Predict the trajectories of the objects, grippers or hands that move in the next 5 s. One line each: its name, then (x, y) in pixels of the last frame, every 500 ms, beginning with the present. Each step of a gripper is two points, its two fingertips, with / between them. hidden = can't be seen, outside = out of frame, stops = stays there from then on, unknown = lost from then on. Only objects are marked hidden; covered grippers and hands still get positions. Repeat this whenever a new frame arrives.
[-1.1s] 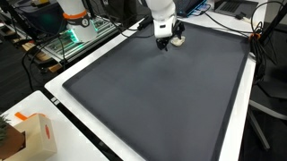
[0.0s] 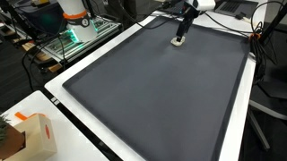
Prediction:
gripper: (179, 41)/(185, 33) (186, 35)/(188, 30) (187, 34)/(186, 33) (186, 31)/(185, 33) (186, 30)/(185, 33) (186, 30)/(185, 33) (184, 28)/(185, 33) (181, 27)/(184, 32) (179, 25)/(184, 31) (178, 19)/(185, 24) (183, 13)/(193, 15)

